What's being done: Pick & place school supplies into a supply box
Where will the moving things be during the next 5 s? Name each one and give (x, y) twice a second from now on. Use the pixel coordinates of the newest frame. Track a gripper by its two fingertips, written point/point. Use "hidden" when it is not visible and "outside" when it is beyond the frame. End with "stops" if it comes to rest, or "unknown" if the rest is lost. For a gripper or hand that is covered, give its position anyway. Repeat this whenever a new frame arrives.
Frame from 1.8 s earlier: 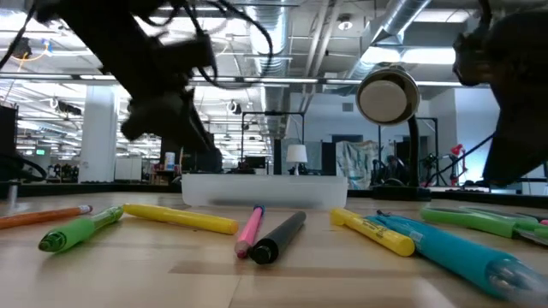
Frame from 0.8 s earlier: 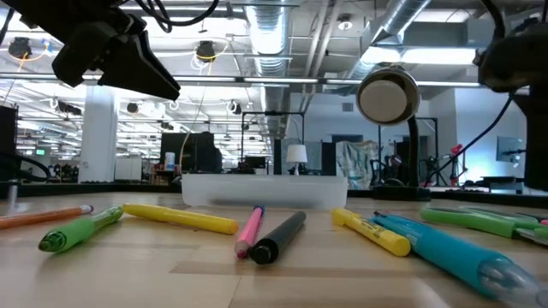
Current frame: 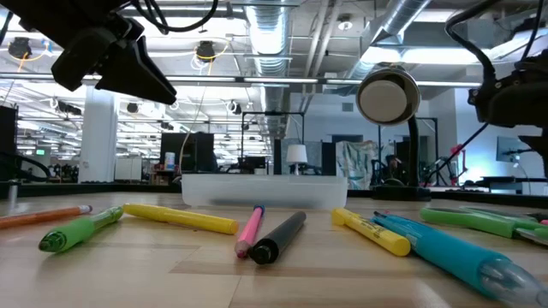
black pen: hidden hidden hidden hidden (494, 164) (362, 123) (289, 133) hidden hidden hidden hidden
robot's left gripper: (174, 94)/(173, 101) (172, 97)/(171, 103) (172, 96)/(171, 103) (172, 97)/(171, 103) (170, 98)/(169, 104) (166, 105)/(164, 111) (150, 113)/(148, 120) (146, 112)/(144, 119) (131, 124)/(126, 128) (97, 123)/(97, 114) (56, 202)/(61, 197)
robot's right gripper: outside outside outside outside (535, 153)/(535, 153) (326, 117)/(326, 117) (282, 151)/(282, 151) (278, 169)/(280, 168) (284, 148)/(289, 147) (326, 82)/(329, 80) (367, 74)/(369, 70)

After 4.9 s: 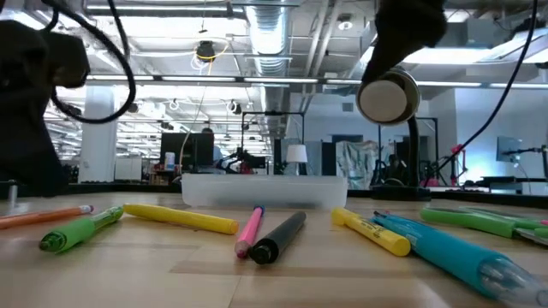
orange pencil: (34, 218) (36, 218) (37, 218) (38, 218) (38, 218) (38, 218) (34, 216) (29, 214) (19, 213) stops
robot's left gripper: (58, 196)/(63, 191) (55, 203)/(60, 198) (66, 210)/(71, 206) (61, 213)/(67, 209) (59, 218)/(65, 214) (58, 225)/(64, 223) (60, 211)/(65, 213) (30, 215)/(34, 217) outside outside outside

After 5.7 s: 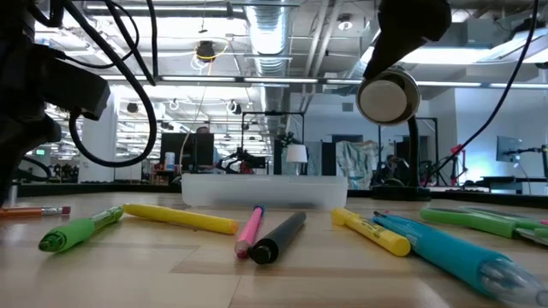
orange pencil: (19, 212) (19, 212) (20, 212) (22, 211) (28, 210) (29, 210) (29, 210) (30, 210) (37, 209) (43, 210) (43, 210)
robot's left gripper: outside outside outside (10, 218)/(5, 220) (30, 216)/(26, 218) (27, 215)/(16, 221) (31, 215)/(17, 221) (32, 216)/(29, 218) (41, 211)/(40, 211) (72, 179)/(72, 179) (77, 179)/(60, 184)

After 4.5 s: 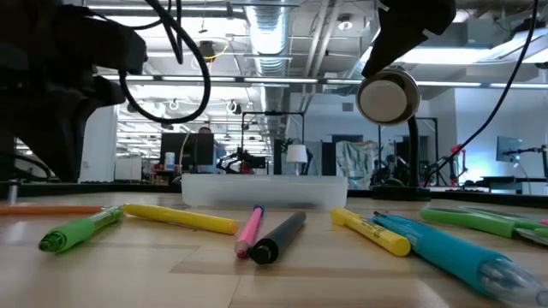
orange pencil: (43, 210) (43, 210) (43, 210) (43, 210) (51, 197) (61, 181) (92, 160) (198, 128) (253, 134) (260, 155) hidden
robot's left gripper: (72, 179)/(72, 179) (77, 179)/(60, 184) (57, 213)/(36, 222) (44, 221)/(39, 222) (40, 222)/(38, 223) (40, 198)/(38, 198) (126, 151)/(125, 151) (236, 118)/(236, 118) (272, 129)/(272, 128) (270, 151)/(272, 151) (279, 125)/(280, 125)
robot's right gripper: (365, 76)/(367, 73) (367, 75)/(369, 72) (368, 76)/(369, 73) (367, 75)/(369, 72) (367, 75)/(369, 72) (367, 76)/(369, 73) (368, 76)/(369, 73) (367, 76)/(369, 73) (374, 76)/(375, 73) (382, 76)/(381, 73) (376, 75)/(376, 74)

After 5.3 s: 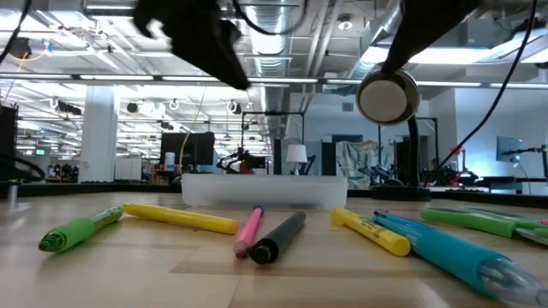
green scissors: (495, 223) (495, 223) (495, 223) (494, 223) (489, 223) (481, 223) stops
robot's left gripper: (244, 86)/(238, 86) (164, 53)/(149, 48) (152, 56)/(137, 54) (150, 60)/(134, 57) (150, 59)/(135, 56) (149, 60)/(133, 56) (147, 60)/(131, 56) (145, 61)/(128, 56) stops
robot's right gripper: (385, 75)/(386, 75) (429, 122)/(431, 121) (487, 152)/(497, 160) outside outside outside outside outside outside outside outside

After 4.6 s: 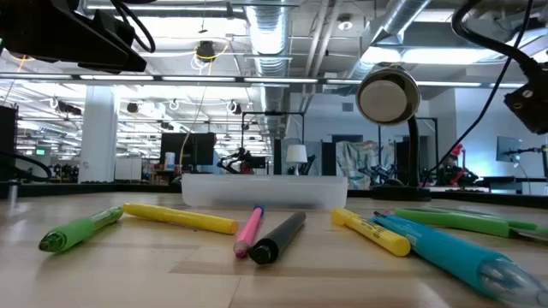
pink marker: hidden hidden hidden hidden hidden hidden hidden (536, 148) (385, 127) (296, 123) (289, 122)
robot's left gripper: (144, 64)/(127, 59) (144, 65)/(127, 59) (143, 68)/(126, 63) (142, 70)/(125, 65) (141, 72)/(125, 67) (141, 72)/(125, 67) (142, 72)/(125, 67) (142, 72)/(125, 66) (140, 72)/(122, 66) (124, 83)/(104, 77) (121, 79)/(100, 72)
robot's right gripper: outside outside outside outside outside outside outside outside (370, 121)/(371, 121) (289, 123)/(290, 123) (282, 122)/(285, 122)

